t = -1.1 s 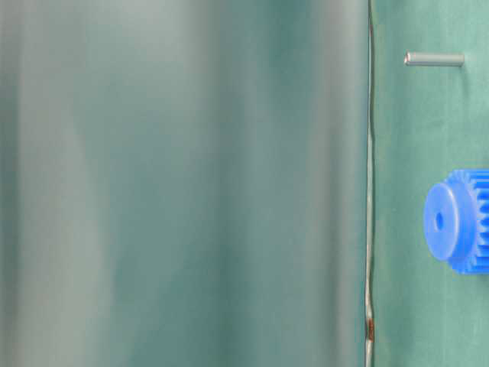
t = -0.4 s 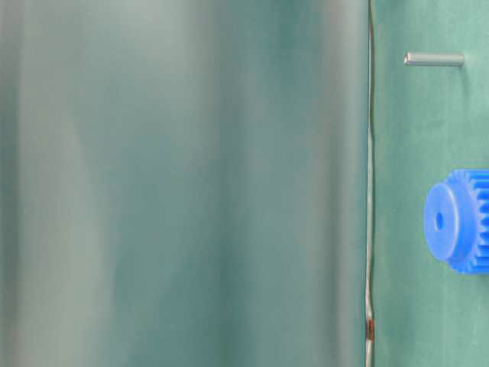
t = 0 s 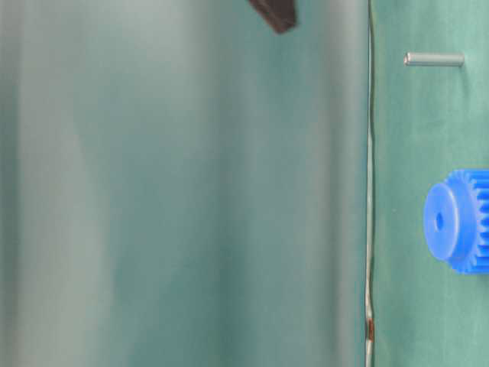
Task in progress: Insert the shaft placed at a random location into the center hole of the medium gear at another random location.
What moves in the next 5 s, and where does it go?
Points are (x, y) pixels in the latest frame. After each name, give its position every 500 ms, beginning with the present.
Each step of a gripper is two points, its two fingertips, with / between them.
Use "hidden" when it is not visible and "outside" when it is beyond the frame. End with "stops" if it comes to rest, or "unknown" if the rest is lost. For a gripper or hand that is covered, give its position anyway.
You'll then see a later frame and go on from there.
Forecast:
silver metal shaft: (434, 59) (434, 59) (434, 59) (434, 59) (434, 59) (408, 61) (363, 64) (358, 89) (363, 161) (375, 214) (398, 222)
black robot gripper: (284, 31)/(278, 28) (374, 52)/(358, 49) (419, 70)/(400, 61) (418, 73)/(405, 65) (412, 69)/(409, 65) (386, 71)/(383, 67) (340, 73)/(337, 69) (336, 98)/(333, 95) (339, 170)/(336, 166) (350, 224)/(346, 220) (372, 233)/(369, 229)

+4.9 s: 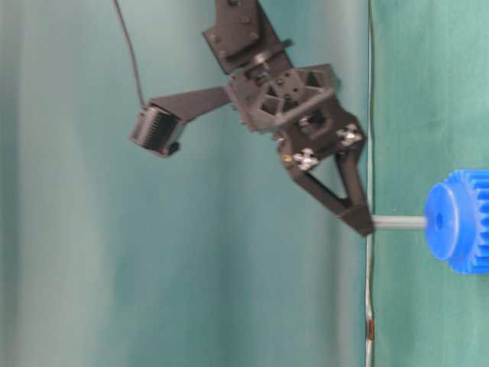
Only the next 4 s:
silver metal shaft: (393, 222) (420, 221) (448, 223) (455, 223) (460, 223) stops
black robot gripper: (368, 233)/(364, 229) (394, 234)/(390, 229) (422, 236)/(418, 232) (429, 237)/(425, 232) (433, 237)/(429, 232) (425, 237)/(416, 229) (372, 241)/(351, 224) (326, 209)/(309, 193) (283, 166)/(273, 155)

